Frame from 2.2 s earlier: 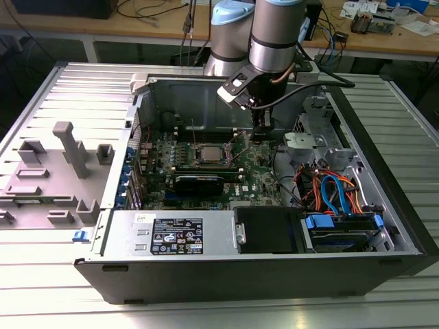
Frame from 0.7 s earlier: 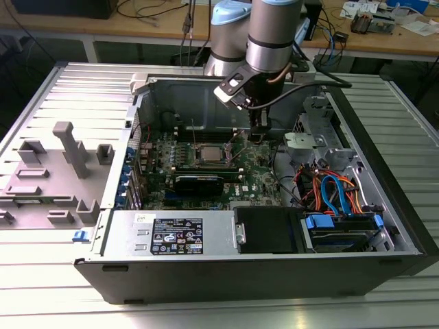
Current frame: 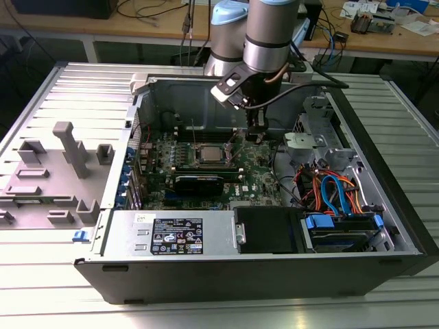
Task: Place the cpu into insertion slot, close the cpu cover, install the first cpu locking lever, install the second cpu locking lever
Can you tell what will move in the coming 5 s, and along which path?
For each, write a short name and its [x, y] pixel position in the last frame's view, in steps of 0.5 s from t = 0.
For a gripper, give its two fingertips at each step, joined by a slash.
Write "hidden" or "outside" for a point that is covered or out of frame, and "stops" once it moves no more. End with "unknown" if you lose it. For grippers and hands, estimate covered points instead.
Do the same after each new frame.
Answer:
gripper: [251, 140]/[251, 140] [249, 140]/[249, 140] [249, 140]/[249, 140] [249, 140]/[249, 140] [249, 140]/[249, 140] [247, 140]/[246, 140] [243, 140]/[243, 140] [242, 140]/[242, 140] stops

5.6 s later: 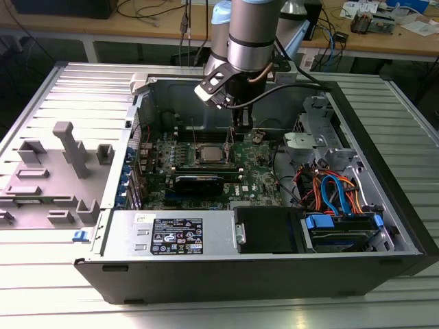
metal CPU socket cover: [228, 143] [228, 143] [227, 143] [221, 147] [212, 154] stops
gripper: [238, 140]/[238, 140] [237, 140]/[237, 140] [237, 140]/[237, 140] [235, 140]/[235, 140] [234, 140]/[234, 140] [232, 140]/[232, 140] [230, 140]/[230, 140] [226, 140]/[226, 140] [219, 141]/[219, 140] [214, 141]/[214, 141] [213, 141]/[213, 141]

